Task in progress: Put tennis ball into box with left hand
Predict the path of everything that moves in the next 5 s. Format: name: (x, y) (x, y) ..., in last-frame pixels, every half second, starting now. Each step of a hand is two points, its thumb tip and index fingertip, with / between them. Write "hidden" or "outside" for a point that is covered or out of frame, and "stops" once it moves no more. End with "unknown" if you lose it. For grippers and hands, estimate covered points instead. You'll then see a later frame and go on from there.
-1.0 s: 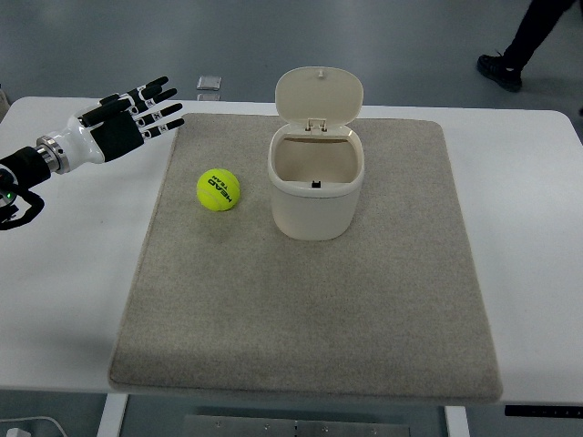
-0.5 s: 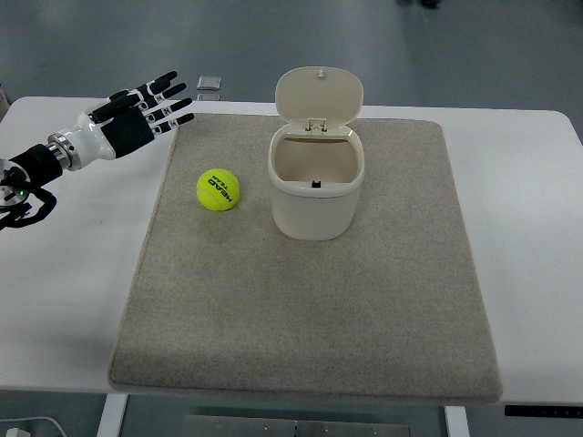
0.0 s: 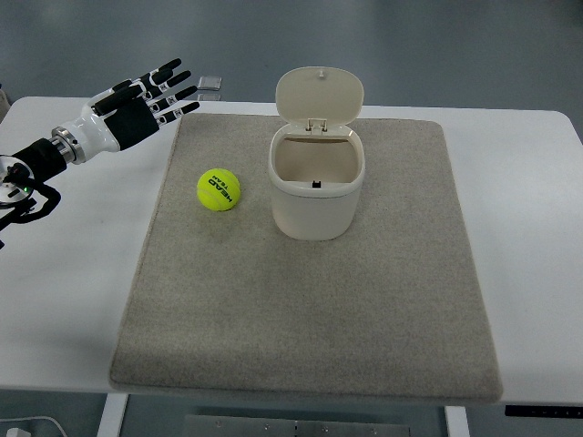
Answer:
yellow tennis ball: (219, 189) (219, 189) (219, 189) (219, 189) (219, 189) (216, 193) (212, 174) (208, 155) (235, 151) (282, 156) (308, 137)
white and black robot hand: (142, 89)/(180, 61) (195, 131)/(200, 91) (195, 183)/(211, 125) (194, 195)/(221, 136) (192, 207)/(230, 148) (201, 219)/(241, 179) (196, 198)/(240, 162) (191, 176)/(239, 145) (215, 167)/(268, 142) (261, 164)/(313, 149) (286, 147)/(339, 127)

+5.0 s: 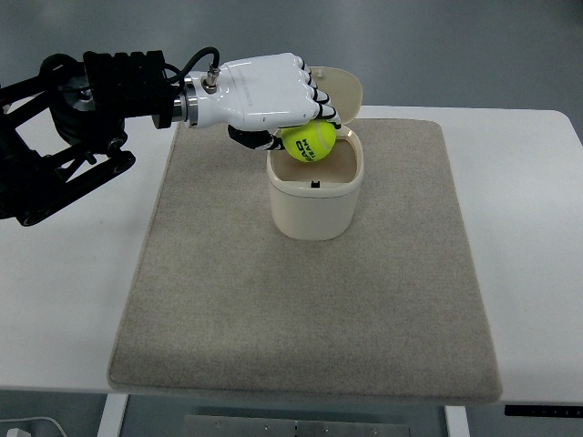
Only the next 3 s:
yellow tennis ball: (309, 137) (310, 141) (324, 169) (329, 180) stops
white and black robot hand: (287, 147)/(340, 127) (289, 151)/(340, 130) (272, 151)/(342, 112) (249, 135)/(301, 57) (216, 140)/(234, 50) (175, 121)/(175, 56) (158, 110)/(159, 75)

